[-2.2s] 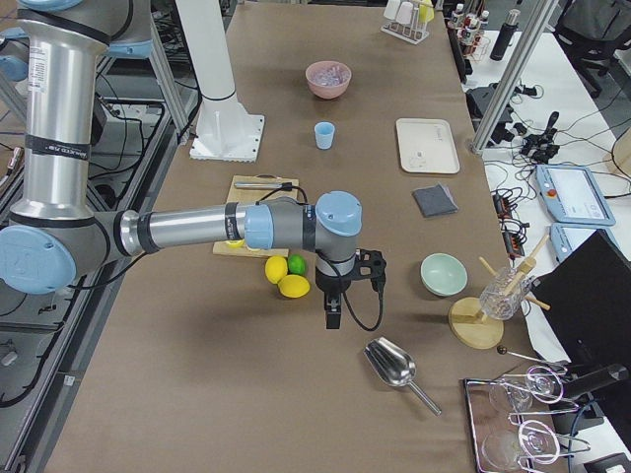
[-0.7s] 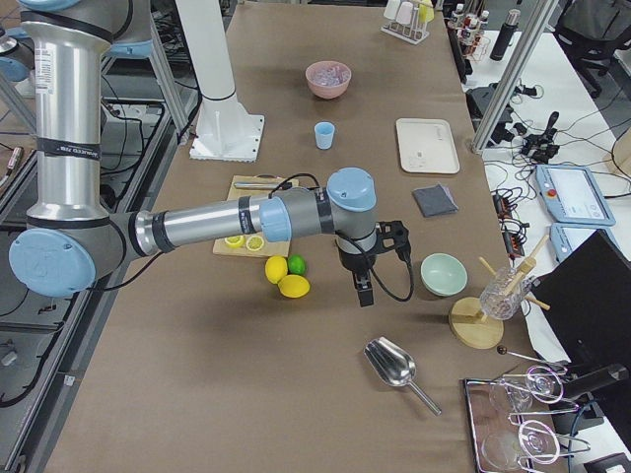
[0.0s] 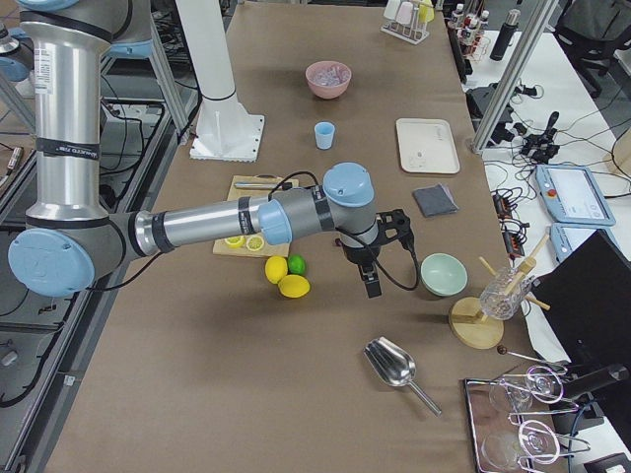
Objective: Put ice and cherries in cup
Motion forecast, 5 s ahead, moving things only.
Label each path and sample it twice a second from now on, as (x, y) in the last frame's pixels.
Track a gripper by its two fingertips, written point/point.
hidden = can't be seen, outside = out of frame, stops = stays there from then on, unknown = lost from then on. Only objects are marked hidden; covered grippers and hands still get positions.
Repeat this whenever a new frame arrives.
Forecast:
robot's left gripper: outside outside/(353, 2) (357, 17)/(351, 24) (349, 52)/(344, 57) (340, 61)/(336, 69) (330, 70)/(325, 81) (328, 72)/(322, 83) (328, 73)/(322, 85) (326, 76)/(319, 88) stops

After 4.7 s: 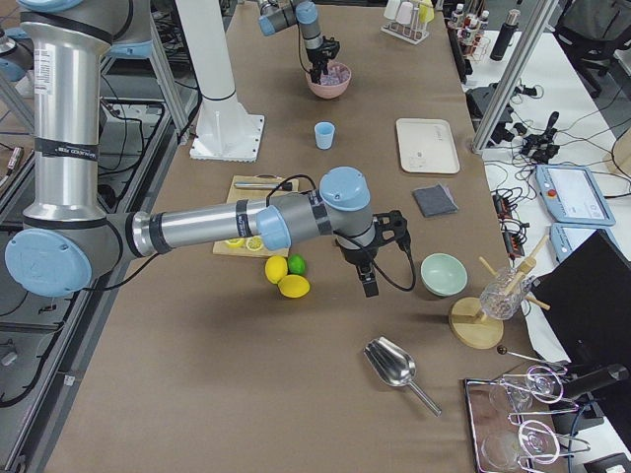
clear ice cube: (324, 82) (324, 82) (324, 82) (324, 82) (324, 82) (325, 82) (327, 81) (330, 80) (333, 79) (332, 94) (332, 108)
robot's left gripper: (326, 78)/(319, 90) (326, 78)/(320, 90) (326, 79)/(320, 91) (327, 81)/(320, 92) (326, 84)/(322, 92) (325, 86)/(323, 90) (326, 85)/(324, 89) (327, 82)/(325, 86) (335, 79)/(333, 82) (338, 92)/(337, 94) (334, 108)/(334, 110)

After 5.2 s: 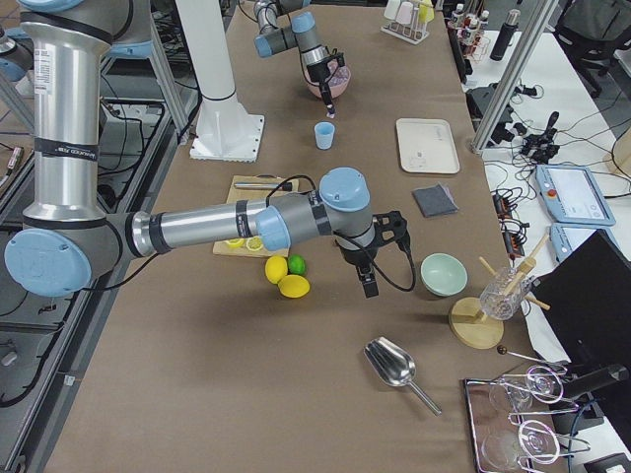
robot's left gripper: (333, 114)/(332, 116) (327, 116)/(326, 120) (326, 108)/(324, 115) (329, 77)/(325, 89) (336, 64)/(329, 79) (337, 66)/(328, 80) (337, 71)/(329, 84) (337, 74)/(330, 86) (337, 76)/(330, 87) stops

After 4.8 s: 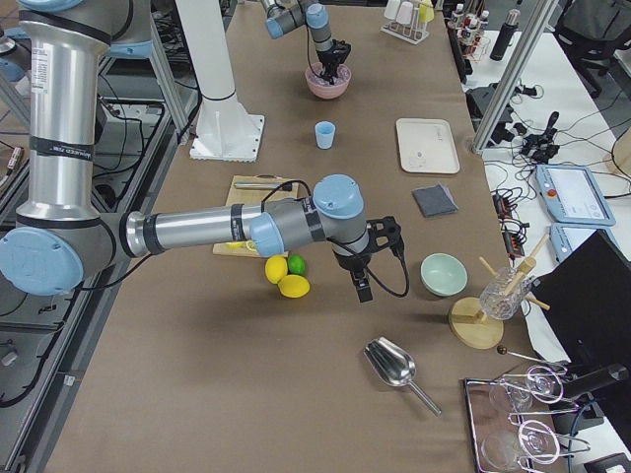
clear ice cube: (331, 82) (331, 82) (332, 87) (332, 92) (328, 104) (324, 116) (322, 122) hidden hidden hidden hidden
robot's left gripper: (335, 80)/(332, 86) (335, 79)/(332, 85) (335, 78)/(332, 83) (334, 90)/(333, 94) (332, 111)/(332, 114) (326, 118)/(326, 121) (323, 122)/(323, 124) (324, 118)/(324, 122) (322, 102)/(320, 107) (328, 78)/(323, 86) (337, 73)/(332, 81)

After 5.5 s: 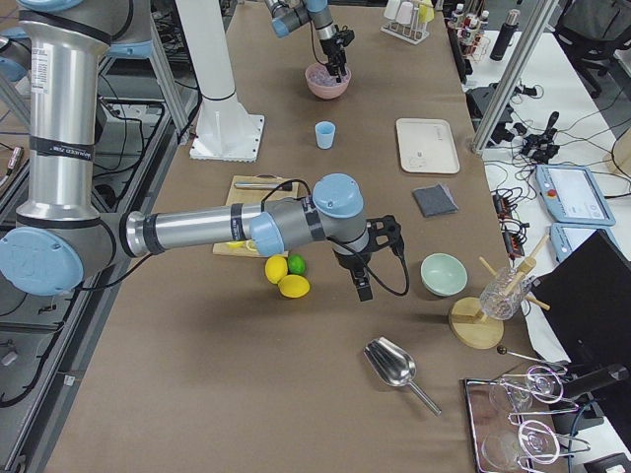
clear ice cube: (338, 83) (338, 83) (338, 83) (338, 83) (338, 83) (339, 82) (340, 80) (341, 81) (336, 104) (331, 114) (326, 120)
robot's left gripper: (344, 78)/(339, 84) (344, 81)/(340, 87) (344, 82)/(340, 87) (343, 82)/(339, 87) (343, 83)/(340, 87) (342, 83)/(339, 86) (339, 79)/(337, 81) (342, 83)/(341, 84) (338, 105)/(338, 106) (329, 120)/(329, 121) (324, 123)/(323, 125)

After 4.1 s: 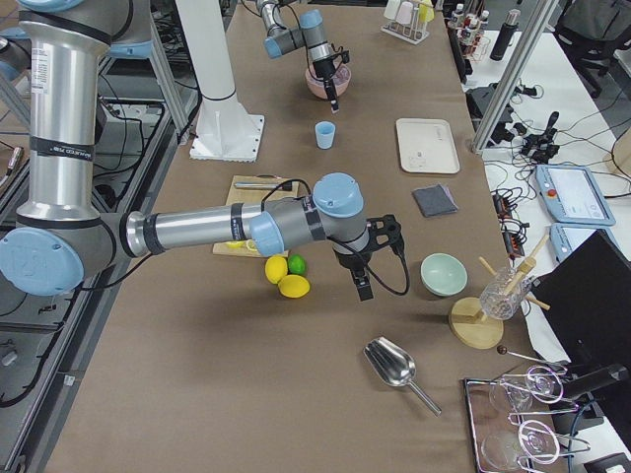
clear ice cube: (335, 110) (330, 116) (325, 121) hidden hidden hidden hidden hidden hidden hidden hidden
robot's left gripper: (336, 110)/(336, 112) (326, 122)/(326, 123) (324, 123)/(323, 125) (323, 119)/(322, 123) (325, 91)/(322, 100) (338, 38)/(332, 51) outside/(337, 4) outside outside stops
robot's right gripper: (358, 265)/(367, 296) (358, 265)/(367, 296) (358, 265)/(367, 296) (357, 263)/(366, 295) (357, 258)/(366, 290) (361, 244)/(368, 275) (361, 234)/(368, 264) (363, 227)/(369, 255) (367, 217)/(373, 242) (356, 223)/(362, 244) (349, 229)/(353, 248)

